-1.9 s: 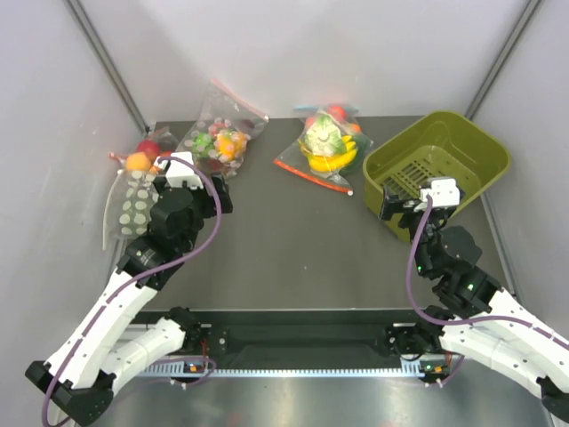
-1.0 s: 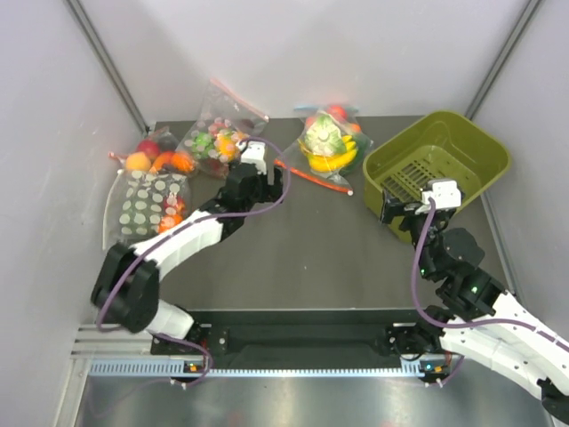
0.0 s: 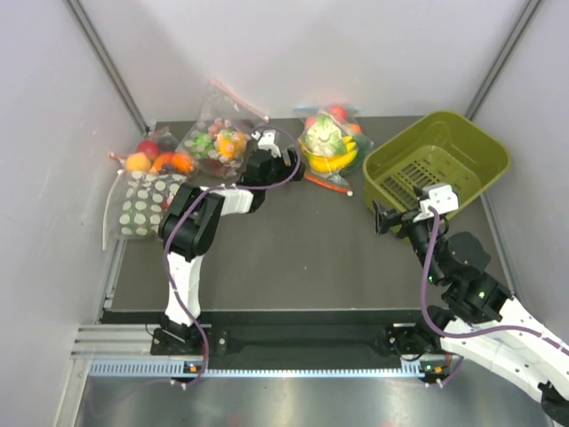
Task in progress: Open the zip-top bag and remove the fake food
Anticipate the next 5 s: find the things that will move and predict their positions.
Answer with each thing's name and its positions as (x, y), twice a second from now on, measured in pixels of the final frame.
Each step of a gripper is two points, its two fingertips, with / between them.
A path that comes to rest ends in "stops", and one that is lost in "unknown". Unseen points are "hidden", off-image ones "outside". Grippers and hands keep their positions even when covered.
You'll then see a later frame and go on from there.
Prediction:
clear zip-top bag with orange zipper: (325, 153) (324, 154) (317, 158) (307, 166) (273, 196) (269, 206) (269, 208) (269, 217) (271, 228) (274, 234) (282, 236)
yellow fake banana bunch: (329, 157) (328, 158) (318, 164) (305, 174) (262, 206) (262, 211) (263, 213) (259, 223) (259, 235) (266, 240) (277, 245)
fake cauliflower with green leaves: (324, 136) (323, 137) (317, 145) (311, 152) hidden hidden hidden hidden hidden hidden hidden
robot's left gripper: (283, 166)/(305, 165) (287, 166)/(306, 164) (299, 164)/(299, 164) (283, 163)/(284, 163) (262, 167)/(263, 167) (256, 185)/(257, 185) (257, 188)/(257, 188) (259, 194)/(259, 194) (259, 203)/(259, 203) (259, 205)/(259, 205) (260, 215)/(262, 213)
robot's right gripper: (374, 198)/(413, 187) (370, 200)/(409, 187) (366, 201)/(404, 187) (348, 210)/(381, 192) (324, 226)/(351, 200) (314, 240)/(337, 214) (303, 244)/(324, 218) (294, 241)/(315, 217) (293, 245)/(312, 223) (294, 244)/(308, 224) (302, 233)/(302, 233)

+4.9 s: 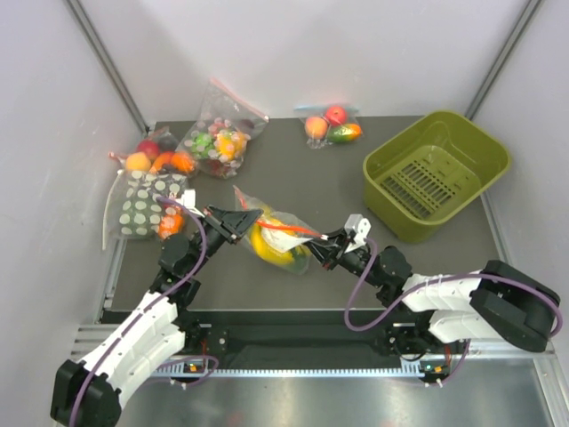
clear zip-top bag with orange zipper: (276, 235) (297, 241) (301, 249) (300, 255) (299, 259) (297, 262) (299, 264) (298, 266) (297, 267) (295, 270) (294, 271)
yellow fake banana bunch: (271, 243) (294, 251) (300, 260) (300, 266) (303, 271) (305, 271) (307, 271) (307, 274) (306, 276) stops
fake cauliflower with green leaves: hidden hidden hidden (297, 245) (299, 247) (300, 251) (302, 254) (302, 257) stops
robot's left gripper: (261, 210)/(261, 210) (251, 214)/(261, 215) (259, 214)/(271, 228) (284, 225)/(294, 245) (302, 238)/(308, 252) (305, 248)/(305, 249) (304, 251)/(304, 251) (307, 260)/(307, 261) (307, 264)/(307, 264) (305, 251)/(309, 269) (310, 238)/(315, 258)
robot's right gripper: (299, 236)/(299, 236) (314, 224)/(314, 223) (300, 240)/(301, 239) (297, 249)/(298, 248) (301, 256)/(301, 255) (313, 253)/(313, 252) (321, 261)/(332, 241) (313, 267)/(322, 242) (312, 258)/(314, 250) (312, 259)/(312, 259) (309, 261)/(309, 260)

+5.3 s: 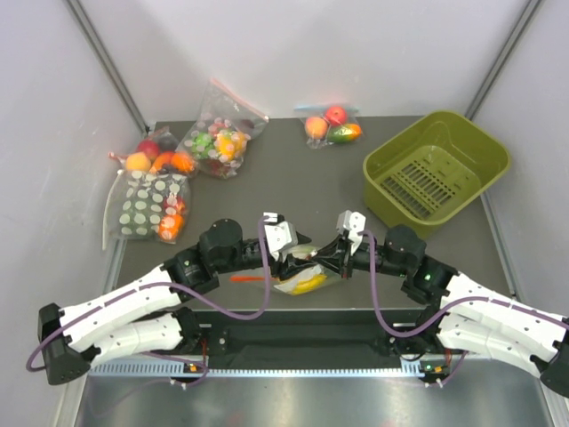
robot's left gripper: (311, 241)/(317, 262) (313, 242)/(318, 259) (312, 241)/(317, 256) (310, 238)/(316, 252) (311, 239)/(318, 259) (311, 245)/(318, 261) (311, 248)/(317, 261) (315, 252)/(316, 255) (313, 253)/(314, 256) (309, 256)/(310, 258) (300, 253)/(302, 255)
robot's right gripper: (308, 256)/(308, 256) (308, 258)/(308, 257) (309, 257)/(309, 257) (309, 260)/(309, 259) (309, 262)/(310, 261) (310, 261)/(310, 261) (310, 261)/(310, 261) (310, 261)/(310, 260) (313, 256)/(313, 256) (318, 250)/(318, 249) (318, 242)/(318, 241)

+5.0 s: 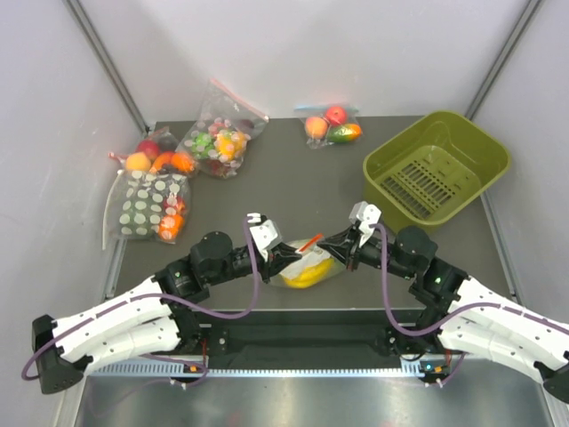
clear zip-top bag with orange zipper: (300, 264) (305, 255) (308, 244) (308, 235) (308, 226) (308, 220) (307, 214) (309, 215) (320, 225) (319, 219) (320, 219)
yellow fake banana bunch: (307, 272) (308, 264) (308, 257) (309, 249) (310, 241) (310, 235) (311, 229) (313, 229) (325, 230) stops
fake cauliflower with green leaves: (303, 255) (303, 253) hidden hidden hidden hidden hidden hidden (309, 226) stops
robot's left gripper: (300, 253)/(301, 255) (293, 249)/(294, 251) (290, 247)/(291, 249) (288, 247)/(290, 249) (287, 249)/(289, 251) (282, 248)/(283, 250) (281, 253)/(283, 255) (285, 258)/(287, 259) (296, 257)/(297, 259) (298, 250)/(299, 252) (299, 251)/(301, 253)
robot's right gripper: (318, 241)/(318, 240) (319, 222)/(319, 221) (319, 206)/(319, 205) (321, 188)/(321, 188) (317, 178)/(317, 178) (314, 172)/(315, 171) (316, 163)/(316, 163) (313, 166)/(331, 157) (334, 191)/(359, 180) (334, 219)/(359, 214) (336, 211)/(360, 208)

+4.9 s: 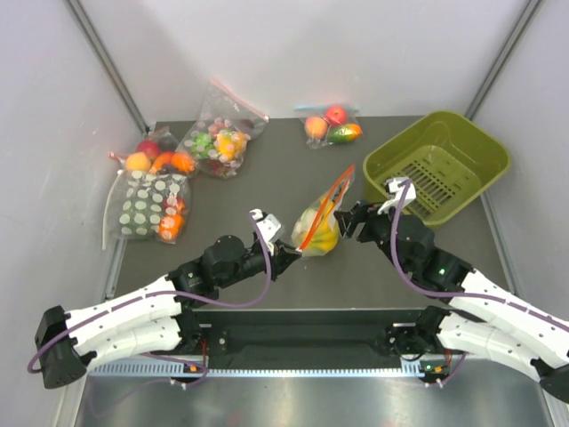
clear zip-top bag with orange zipper: (320, 219) (321, 221) (322, 222) (322, 226) (325, 231) (330, 235) (334, 239) (337, 242) (334, 243) (321, 237) (301, 237)
yellow fake banana bunch: (323, 230) (324, 232) (325, 233) (328, 234) (331, 235) (335, 234) (338, 234) (339, 236) (338, 238) (328, 238) (307, 237)
fake cauliflower with green leaves: (308, 225) (308, 225) (309, 225) (310, 226) (312, 228) (315, 229) (320, 230) (321, 234) (319, 235) (311, 233) (291, 238)
robot's left gripper: (299, 251)/(301, 253) (300, 253)/(301, 255) (300, 255)/(301, 257) (303, 260)/(304, 261) (302, 255)/(310, 266) (312, 231)/(328, 251) (318, 229)/(336, 246) (325, 229)/(341, 245) (332, 235)/(332, 235) (302, 213)/(302, 213) (279, 218)/(279, 218)
robot's right gripper: (336, 211)/(360, 209) (333, 208)/(356, 207) (337, 202)/(360, 202) (339, 210)/(353, 210) (343, 212)/(343, 212) (351, 223)/(351, 223) (354, 230)/(355, 230) (357, 235)/(357, 235) (358, 239)/(359, 239) (353, 243)/(353, 243) (329, 236)/(329, 236)

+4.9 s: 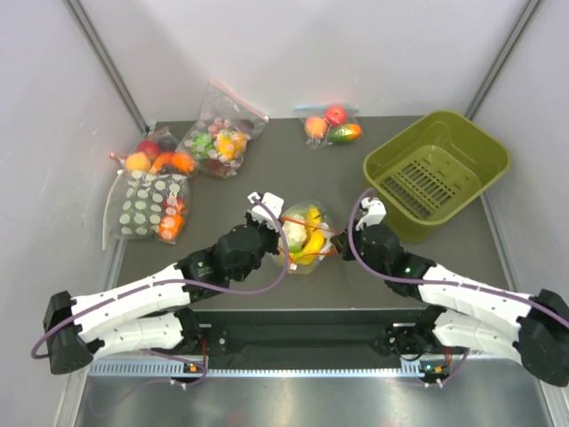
clear zip-top bag with orange zipper: (303, 237) (289, 242) (291, 243) (292, 244) (290, 246) (286, 246) (285, 247) (293, 236) (301, 228) (305, 220) (308, 216)
yellow fake banana bunch: (309, 238) (292, 236) (294, 237) (295, 238) (292, 238) (290, 239) (294, 239) (302, 227) (311, 218) (316, 211) (319, 208)
fake cauliflower with green leaves: (293, 235) (273, 256) (275, 257) (275, 258) (274, 260) (272, 263) (272, 266) (282, 256) (298, 240) (298, 225) (298, 219)
robot's left gripper: (282, 218)/(282, 218) (274, 223)/(274, 223) (284, 226)/(284, 226) (286, 230)/(286, 230) (287, 232)/(287, 232) (285, 233)/(285, 233) (284, 236)/(284, 236) (285, 237)/(285, 237) (295, 241)/(296, 241) (301, 251)/(304, 253) (299, 251)/(301, 252)
robot's right gripper: (333, 238)/(334, 238) (321, 233)/(322, 233) (334, 234)/(352, 232) (305, 239)/(323, 233) (294, 243)/(311, 237) (291, 245)/(310, 240) (298, 244)/(305, 242) (316, 229)/(324, 227) (325, 220)/(334, 218) (330, 212)/(339, 211) (331, 209)/(340, 208)

